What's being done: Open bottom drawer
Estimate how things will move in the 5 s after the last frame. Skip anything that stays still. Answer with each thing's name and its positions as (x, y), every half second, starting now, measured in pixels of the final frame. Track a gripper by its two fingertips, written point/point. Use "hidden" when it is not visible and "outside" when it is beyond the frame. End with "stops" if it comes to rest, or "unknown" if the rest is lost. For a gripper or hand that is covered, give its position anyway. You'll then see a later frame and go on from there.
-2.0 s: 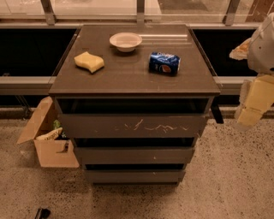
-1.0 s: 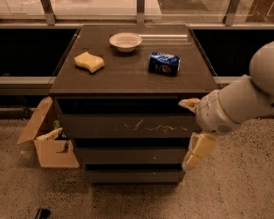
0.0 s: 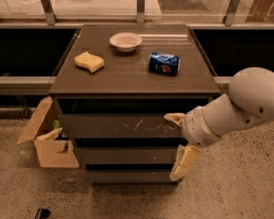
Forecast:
robot gripper with yellow fingers: (165, 116)/(173, 179) (156, 140)/(169, 198) (152, 161)/(167, 215) (154, 164)/(168, 216) (161, 171)/(171, 217) (162, 170)/(171, 215) (161, 171)/(170, 214) (160, 175)/(169, 215) (161, 180)/(169, 217) (160, 178)/(168, 216) (161, 174)/(168, 210)

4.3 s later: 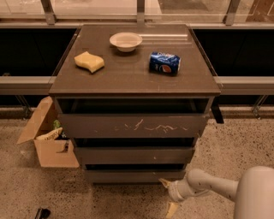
dark gray drawer: (134, 176) (134, 176) (134, 176) (134, 176) (134, 176) (134, 176) (134, 177) (134, 179) (134, 181) (134, 183) (134, 184)
robot gripper with yellow fingers: (159, 179)/(167, 217) (160, 175)/(168, 212) (161, 172)/(168, 208) (162, 169)/(167, 205) (159, 166)/(164, 201) (156, 165)/(161, 199) (155, 170)/(158, 194) (154, 175)/(155, 190) (153, 180)/(154, 191) (152, 184)/(153, 193) (151, 182)/(155, 197)

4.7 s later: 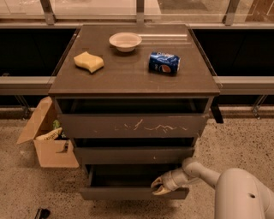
dark gray drawer: (134, 184) (134, 184) (134, 184) (134, 184) (134, 184) (134, 185) (134, 189) (134, 191) stops
robot gripper with yellow fingers: (151, 186)/(153, 193) (151, 181)/(156, 199) (150, 175)/(159, 205) (150, 174)/(161, 212) (149, 180)/(161, 216) (149, 186)/(157, 213) (149, 195)/(154, 207) (150, 198)/(154, 209) (150, 199)/(155, 209) (155, 193)/(164, 213) (159, 187)/(173, 216)

